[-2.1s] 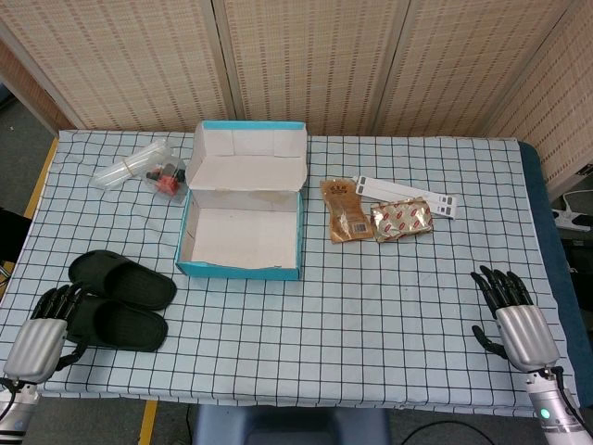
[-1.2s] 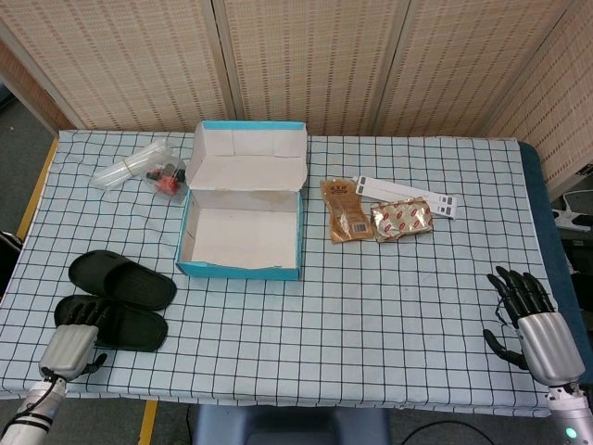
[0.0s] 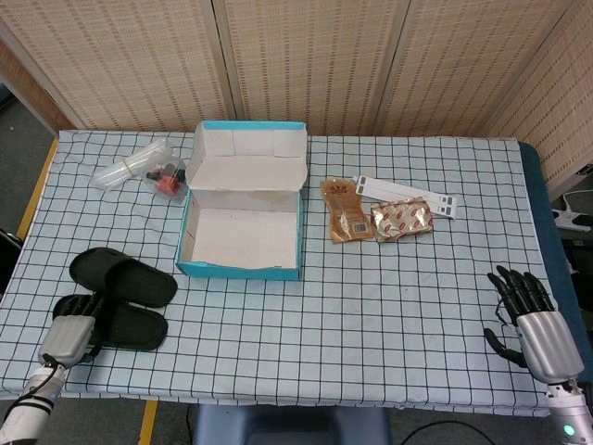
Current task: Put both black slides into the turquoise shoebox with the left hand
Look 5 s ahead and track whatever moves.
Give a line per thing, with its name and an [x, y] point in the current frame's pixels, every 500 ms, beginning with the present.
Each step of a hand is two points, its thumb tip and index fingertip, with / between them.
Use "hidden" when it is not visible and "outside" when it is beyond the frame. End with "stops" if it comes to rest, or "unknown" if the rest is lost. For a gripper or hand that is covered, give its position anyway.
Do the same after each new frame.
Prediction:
black slide sandal: [111, 323] [112, 323] [114, 324] [105, 314] [161, 281] [217, 239] [249, 217] [250, 213] [237, 217] [233, 222] [228, 227]
turquoise shoebox: [244, 204] [244, 204] [244, 204] [244, 204] [244, 204] [244, 204] [244, 204] [243, 203] [240, 202] [232, 202] [229, 202]
left robot hand: [99, 346]/[105, 294] [101, 346]/[105, 300] [100, 347]/[103, 302] [94, 338]/[99, 296] [144, 306]/[155, 261] [198, 262]/[214, 216] [231, 240]/[246, 194] [235, 234]/[248, 192] [222, 238]/[233, 197] [223, 241]/[232, 200] [224, 246]/[236, 207]

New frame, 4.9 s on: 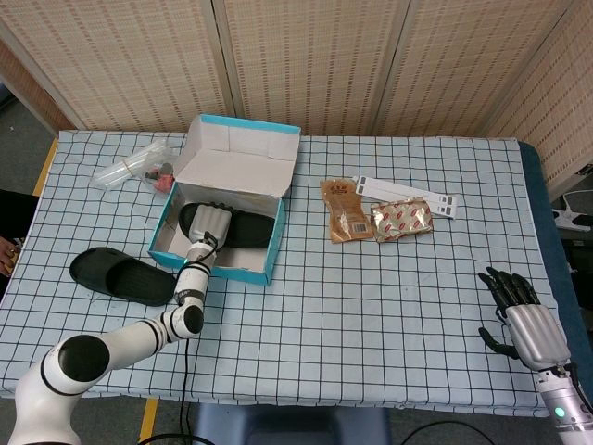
black slide sandal: [226, 226] [236, 229] [243, 228] stops
turquoise shoebox: [227, 202] [236, 204] [243, 205] stops
left robot hand: [222, 246]/[233, 208] [233, 248]/[247, 206] [235, 244]/[254, 196] [206, 265]/[219, 215] [146, 291]/[160, 237] [118, 300]/[131, 249] [113, 302]/[125, 256] [109, 300]/[123, 255] [111, 298]/[123, 250] [111, 297]/[123, 249] [107, 297]/[119, 255]
right robot hand: [481, 329]/[479, 273] [482, 329]/[480, 273] [481, 331]/[479, 275] [482, 333]/[481, 276] [483, 340]/[482, 283] stops

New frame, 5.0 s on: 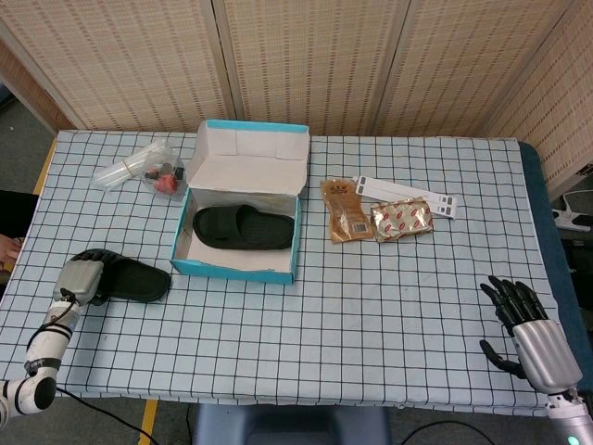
black slide sandal: [119, 276] [119, 277] [111, 265] [148, 247] [210, 237] [241, 237] [238, 243] [236, 250] [241, 253] stops
left robot hand: [107, 297]/[119, 255] [103, 297]/[115, 258] [93, 290]/[100, 246] [126, 271]/[136, 226] [186, 253]/[200, 211] [218, 247]/[235, 210] [214, 253]/[232, 215] [218, 258]/[236, 219] [228, 259]/[246, 219] [229, 261]/[246, 221] [233, 262]/[244, 225]
right robot hand: [482, 341]/[481, 285] [480, 342]/[479, 286] [480, 342]/[479, 286] [478, 342]/[476, 286] [475, 342]/[471, 286] stops

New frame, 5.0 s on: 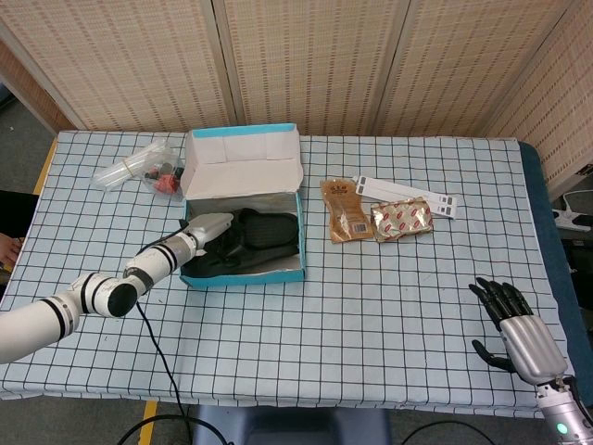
left robot hand: [233, 262]/[244, 225] [229, 264]/[240, 227] [222, 266]/[231, 234] [218, 268]/[230, 238] [224, 259]/[235, 217] [223, 253]/[237, 205] [193, 268]/[205, 226] [196, 279]/[204, 246] [195, 303]/[209, 266] [197, 303]/[215, 265] [196, 306]/[217, 265]

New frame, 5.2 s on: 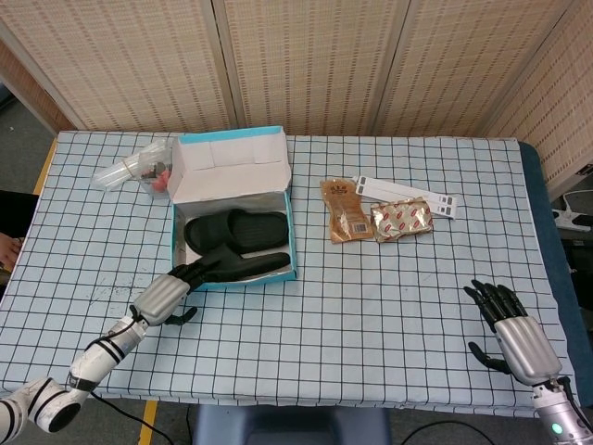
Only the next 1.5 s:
robot's left hand: [204, 294] [202, 294] [206, 286] [213, 276]

